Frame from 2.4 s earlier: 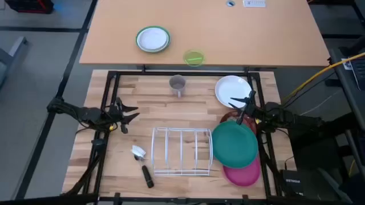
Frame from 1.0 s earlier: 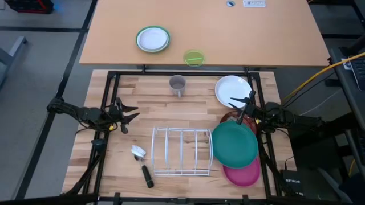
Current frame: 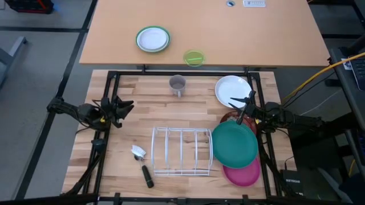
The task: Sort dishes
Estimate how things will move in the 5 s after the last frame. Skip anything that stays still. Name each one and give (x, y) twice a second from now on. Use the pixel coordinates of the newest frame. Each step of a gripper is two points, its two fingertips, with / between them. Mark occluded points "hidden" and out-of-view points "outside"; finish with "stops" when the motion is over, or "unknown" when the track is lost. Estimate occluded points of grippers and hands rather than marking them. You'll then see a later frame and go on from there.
robot's left gripper: (133, 102)/(133, 106) (138, 105)/(138, 107) (171, 108)/(172, 113) (200, 108)/(201, 113) (211, 97)/(212, 101) (215, 98)/(216, 101) (225, 117)/(225, 122) (201, 132)/(202, 137) (169, 134)/(173, 137) (164, 140)/(169, 143) (165, 135)/(167, 136)

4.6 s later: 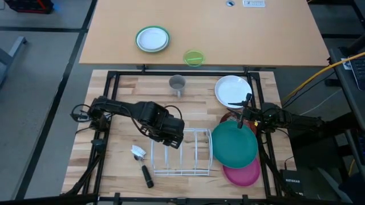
white wire dish rack: (182, 151) (180, 146) (178, 140) (177, 133) (177, 125) (176, 120) stops
robot's left gripper: (164, 141)/(168, 143) (166, 134)/(167, 134) (169, 121)/(169, 121) (169, 100)/(169, 100) (167, 96)/(167, 96) (166, 97)/(170, 99) (165, 94)/(170, 95) (205, 114)/(209, 116) (226, 167)/(229, 170) (214, 165)/(217, 164) (217, 152)/(220, 150)

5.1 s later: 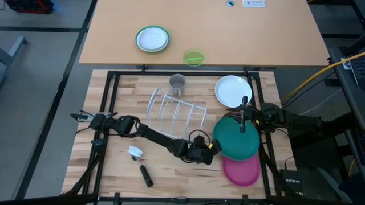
large teal plate: (236, 137) (234, 134) (233, 135) (233, 140) (235, 149) (226, 138) (205, 101) (194, 78) (184, 51) (170, 40) (171, 50)
robot's left gripper: (218, 150)/(221, 149) (215, 147)/(218, 144) (212, 145)/(214, 144) (214, 148)/(214, 148) (216, 153)/(216, 153) (201, 139)/(201, 139) (177, 106)/(177, 106) (166, 84)/(166, 84) (165, 56)/(165, 56) (146, 51)/(146, 51) (144, 51)/(144, 51)
robot's right gripper: (226, 115)/(226, 111) (226, 115)/(226, 111) (226, 115)/(226, 111) (226, 115)/(226, 111) (231, 113)/(231, 108) (245, 107)/(245, 101) (243, 110)/(243, 105) (242, 110)/(243, 105) (242, 109)/(243, 104) (242, 108)/(243, 103) (241, 105)/(242, 101)

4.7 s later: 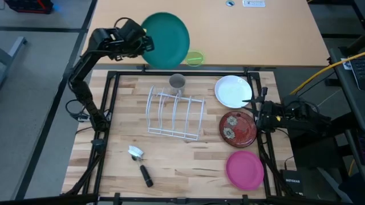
large teal plate: (164, 40) (176, 56) (182, 72) (184, 72) (184, 73) (183, 72) (184, 75) (186, 79) (186, 85) (185, 92) (185, 99)
robot's left gripper: (142, 48)/(142, 48) (154, 61)/(154, 61) (159, 69)/(159, 69) (158, 68)/(158, 68) (157, 72)/(157, 72) (156, 68)/(156, 68) (157, 72)/(157, 72) (159, 79)/(159, 79) (161, 89)/(163, 92) (162, 101)/(166, 106) (164, 106)/(168, 113)
robot's right gripper: (241, 107)/(242, 102) (241, 105)/(242, 100) (234, 93)/(235, 88) (213, 79)/(216, 74) (201, 74)/(204, 70) (206, 80)/(209, 75) (213, 69)/(217, 65) (208, 71)/(210, 68) (206, 74)/(207, 73) (202, 83)/(202, 83) (200, 87)/(200, 86)

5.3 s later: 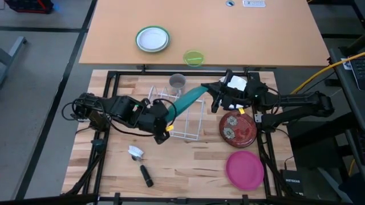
large teal plate: (185, 103) (185, 109) (185, 109) (168, 105) (164, 106) (159, 108) stops
robot's left gripper: (164, 117)/(168, 124) (159, 132)/(162, 139) (154, 139)/(156, 147) (156, 133)/(158, 142) (157, 132)/(158, 141) (157, 131)/(158, 140) (157, 131)/(158, 140) (157, 130)/(159, 139) (158, 128)/(159, 137) (168, 121)/(170, 129) (179, 121)/(181, 128)
robot's right gripper: (199, 88)/(199, 88) (198, 93)/(198, 92) (202, 92)/(203, 92) (177, 89)/(177, 89) (166, 92)/(166, 92) (160, 95)/(160, 95) (159, 94)/(158, 90) (162, 97)/(159, 91) (169, 95)/(167, 89) (205, 81)/(204, 75) (235, 101)/(235, 95)

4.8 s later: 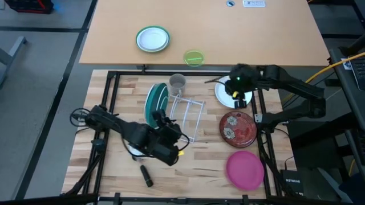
white plate: (233, 92) (233, 92) (233, 92) (233, 92) (234, 91) (234, 89) (234, 87) (233, 87) (224, 87) (221, 91) (221, 88)
robot's right gripper: (229, 94)/(229, 88) (231, 108)/(231, 103) (225, 107)/(226, 102) (225, 108)/(227, 103) (227, 106)/(229, 101) (228, 104)/(230, 99) (230, 103)/(231, 100) (227, 102)/(227, 101) (221, 99)/(221, 99) (222, 103)/(222, 103) (224, 98)/(224, 98)

